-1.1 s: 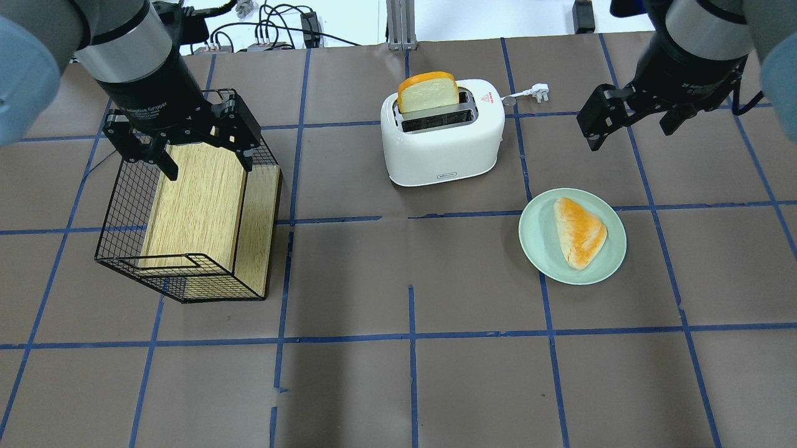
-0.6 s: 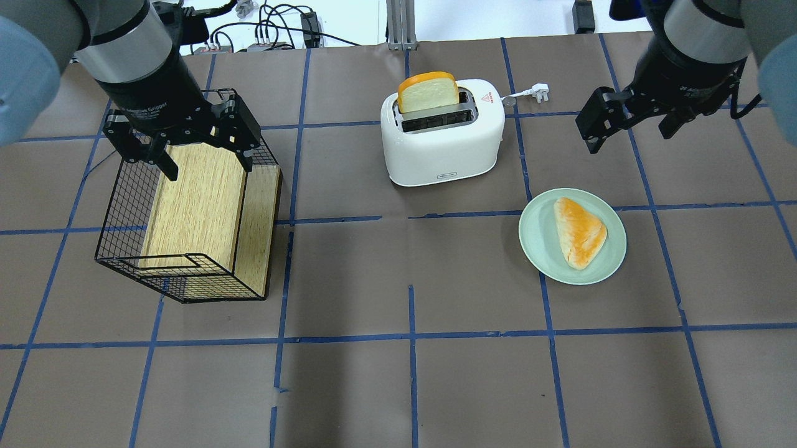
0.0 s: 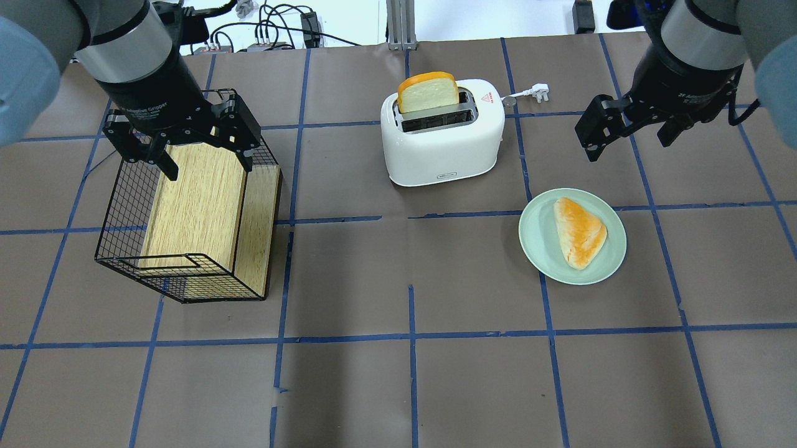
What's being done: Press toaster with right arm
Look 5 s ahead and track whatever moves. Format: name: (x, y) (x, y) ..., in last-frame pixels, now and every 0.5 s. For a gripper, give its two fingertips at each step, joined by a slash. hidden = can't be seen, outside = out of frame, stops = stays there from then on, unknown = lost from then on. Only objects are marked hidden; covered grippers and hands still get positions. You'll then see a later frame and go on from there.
right gripper: (592, 159)/(664, 144) (593, 164)/(658, 150) (580, 144)/(597, 142) (574, 125)/(579, 126) (552, 98)/(557, 99) (537, 97)/(542, 98) (525, 102)/(530, 103) (514, 104)/(519, 106) (508, 104)/(512, 105) (506, 109)/(509, 110) (506, 114)/(509, 115)

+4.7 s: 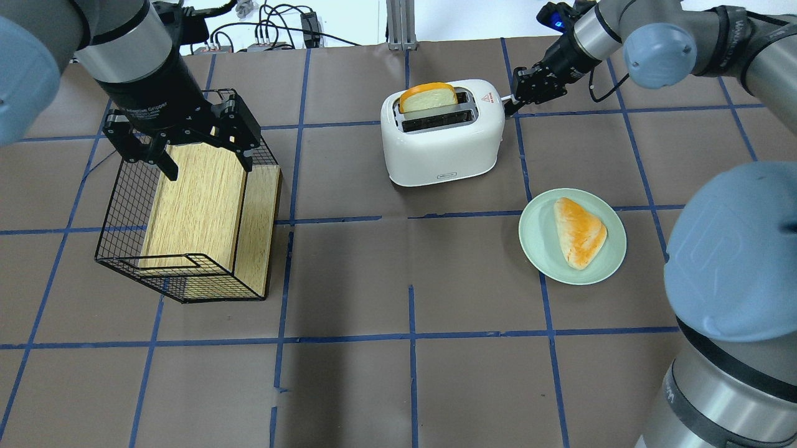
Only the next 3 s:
right gripper: (506, 112)/(509, 113) (506, 115)/(510, 116) (508, 115)/(513, 116) (525, 98)/(550, 95) (543, 82)/(587, 74) (564, 107)/(621, 96) (588, 164)/(654, 152)

